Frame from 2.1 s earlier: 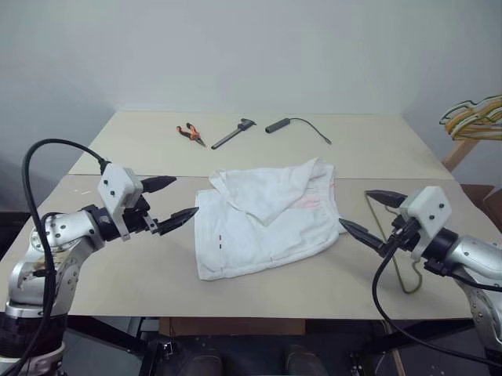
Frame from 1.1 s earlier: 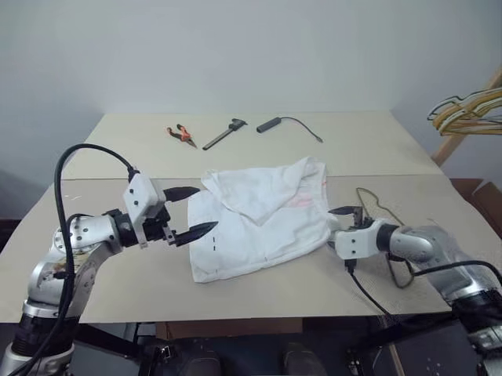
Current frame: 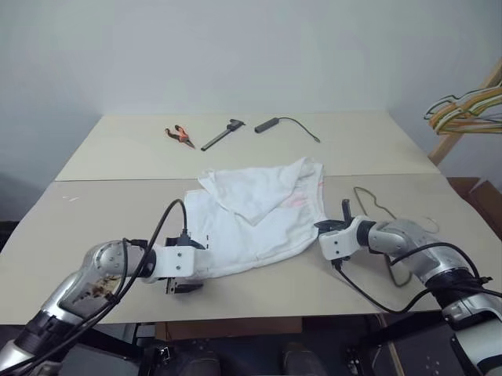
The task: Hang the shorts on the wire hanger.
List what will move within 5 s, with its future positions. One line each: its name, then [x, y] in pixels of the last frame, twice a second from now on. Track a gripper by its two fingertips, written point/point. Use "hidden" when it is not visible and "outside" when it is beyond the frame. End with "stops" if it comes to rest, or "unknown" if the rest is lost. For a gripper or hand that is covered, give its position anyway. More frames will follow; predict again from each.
white shorts: [253, 219] [253, 214] [249, 215] [224, 59] [253, 146] [235, 215] [238, 229] [242, 243] [245, 251] stops
olive green wire hanger: [388, 233] [386, 232] [382, 230] [380, 225] [373, 222] [366, 224] [374, 228] [382, 231] [388, 233] [388, 233] [378, 161]
left gripper: [206, 249]/[204, 285] [199, 252]/[199, 258] [180, 231]/[180, 234] outside [202, 139]/[202, 142] [185, 280]/[185, 284] [187, 248]/[192, 267] [188, 217]/[198, 250] [207, 188]/[221, 227] [212, 189]/[226, 228] [215, 158]/[233, 193]
right gripper: [314, 224]/[316, 228] [312, 224]/[315, 227] [313, 217]/[315, 222] outside [317, 157]/[316, 161] [307, 213]/[308, 218] [347, 215]/[337, 227] [387, 217]/[366, 236] [408, 241]/[391, 251] [407, 259]/[402, 264] [414, 186]/[412, 191]

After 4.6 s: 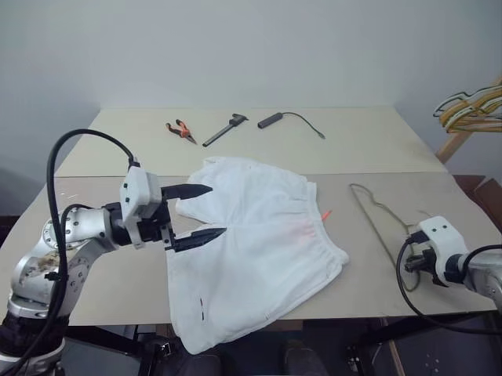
white shorts: [248, 250] [243, 250] [235, 253] [227, 256] [228, 257] [234, 255] [238, 253] [238, 253] [240, 252] [243, 251] [246, 251]
olive green wire hanger: [388, 233] [375, 143] [316, 154] [301, 154] [296, 161] [287, 177] [281, 188] [282, 186] [308, 193] [372, 201] [377, 217]
left gripper: [213, 189]/[227, 229] [216, 150]/[235, 184] [243, 171]/[254, 198] [254, 187]/[260, 201] [250, 195]/[252, 201] [238, 200]/[239, 204] [228, 204]/[229, 208] [229, 203]/[230, 208] [228, 196]/[232, 213] [213, 184]/[225, 219] [220, 191]/[233, 230]
right gripper: [407, 262]/[405, 267] [416, 167]/[414, 172] [360, 147]/[358, 151] [347, 141]/[344, 145] [340, 151]/[337, 162] [328, 172]/[326, 195] [319, 191]/[317, 221] [319, 205]/[317, 218] [334, 229]/[333, 233] [373, 256]/[372, 259] [378, 272]/[377, 275]

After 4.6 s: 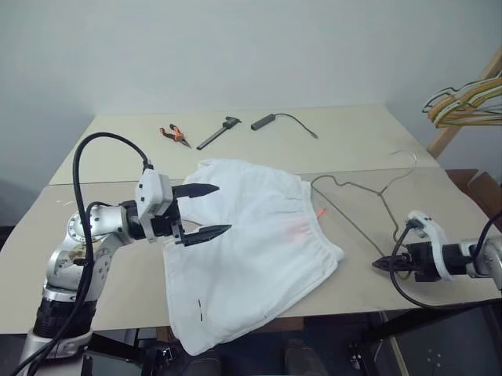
white shorts: [245, 251] [247, 251] [249, 251] [251, 249] [252, 248] [250, 249] [247, 250] [247, 249] [245, 244] [237, 235] [227, 235]
olive green wire hanger: [375, 208] [377, 220] [375, 231] [351, 217] [340, 212] [341, 213] [344, 214] [337, 208] [323, 192] [305, 162] [278, 157]
left gripper: [220, 188]/[232, 226] [220, 192]/[233, 230] [220, 196]/[232, 234] [221, 197]/[232, 236] [217, 201]/[229, 240] [219, 203]/[230, 242] [222, 204]/[233, 243] [222, 206]/[233, 246] [216, 199]/[227, 239] [202, 174]/[214, 215] [182, 144]/[192, 185]
right gripper: [373, 262]/[372, 266] [379, 274]/[379, 277] [386, 289]/[385, 292] [361, 269]/[360, 272] [351, 262]/[351, 265] [352, 262]/[351, 265] [354, 263]/[353, 266] [344, 255]/[344, 258] [332, 239]/[332, 242] [319, 213]/[318, 217] [304, 203]/[303, 206]

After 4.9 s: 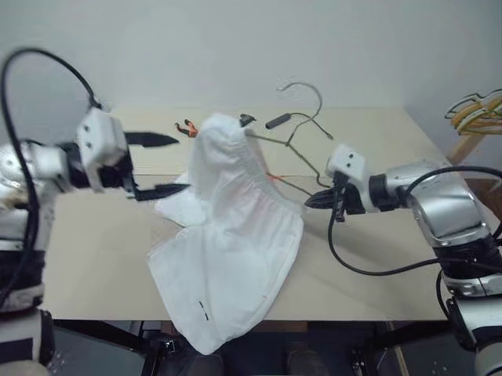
white shorts: [229, 233] [221, 242] [215, 250] [214, 250] [211, 250] [204, 253] [201, 256] [222, 252] [239, 248] [243, 248] [244, 248]
olive green wire hanger: [282, 155] [264, 165] [250, 172] [247, 164] [245, 158] [247, 158] [243, 162] [233, 182] [228, 196] [245, 192] [241, 197]
left gripper: [180, 141]/[191, 185] [190, 154]/[197, 187] [199, 173]/[204, 187] [200, 178]/[203, 187] [201, 183]/[203, 187] [203, 183]/[205, 187] [201, 189]/[203, 193] [189, 202]/[191, 205] [183, 211]/[185, 214] [201, 205]/[203, 208] [196, 209]/[198, 212]
right gripper: [305, 202]/[304, 205] [300, 207]/[299, 210] [296, 210]/[294, 214] [335, 197]/[320, 210] [351, 193]/[326, 211] [282, 219]/[266, 226] [264, 221]/[262, 223] [290, 212]/[288, 215] [310, 203]/[306, 208] [307, 196]/[293, 208] [308, 178]/[297, 194]

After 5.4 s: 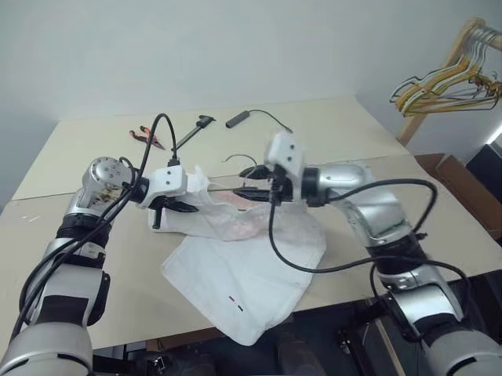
white shorts: [243, 248] [243, 248] [244, 248] [247, 246] [250, 246] [253, 247] [255, 247] [264, 233] [267, 225] stops
olive green wire hanger: [242, 197] [246, 197] [253, 195] [259, 190] [265, 189] [272, 191] [279, 192] [272, 166] [267, 149] [265, 153] [264, 156]
left gripper: [196, 207]/[198, 210] [198, 192]/[199, 208] [184, 187]/[187, 217] [185, 195]/[189, 216] [186, 197]/[189, 203] [185, 192]/[187, 199] [184, 187]/[185, 196] [194, 167]/[195, 188] [226, 146]/[228, 169] [224, 156]/[226, 179] [220, 159]/[226, 173]
right gripper: [238, 175]/[232, 191] [233, 186]/[231, 190] [241, 184]/[239, 188] [246, 180]/[244, 184] [252, 180]/[250, 184] [258, 182]/[257, 186] [265, 185]/[263, 189] [263, 156]/[262, 159] [256, 139]/[254, 143] [254, 143]/[252, 147] [251, 146]/[249, 151]

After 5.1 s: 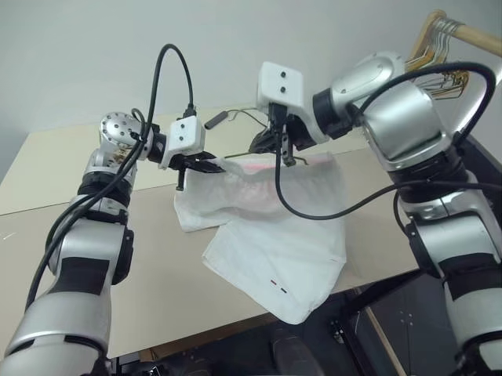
white shorts: [270, 225] [273, 222] [272, 224] [272, 226] [302, 230] [332, 233] [372, 225] [419, 224] [449, 224] [457, 229] [464, 237]
olive green wire hanger: [264, 156] [262, 152] [261, 158] [264, 163] [323, 168] [381, 174] [438, 165] hidden hidden hidden hidden
left gripper: [220, 159]/[226, 171] [219, 159]/[226, 170] [219, 163]/[226, 175] [221, 163]/[228, 175] [235, 144]/[248, 163] [248, 124]/[269, 150] [258, 114]/[283, 143] [255, 113]/[281, 142] [254, 110]/[280, 141] [257, 108]/[283, 141] [258, 109]/[284, 142]
right gripper: [251, 146]/[249, 151] [307, 118]/[294, 149] [334, 152]/[318, 181] [302, 172]/[297, 183] [345, 188]/[340, 197] [387, 205]/[384, 211] [429, 203]/[426, 207] outside outside outside outside

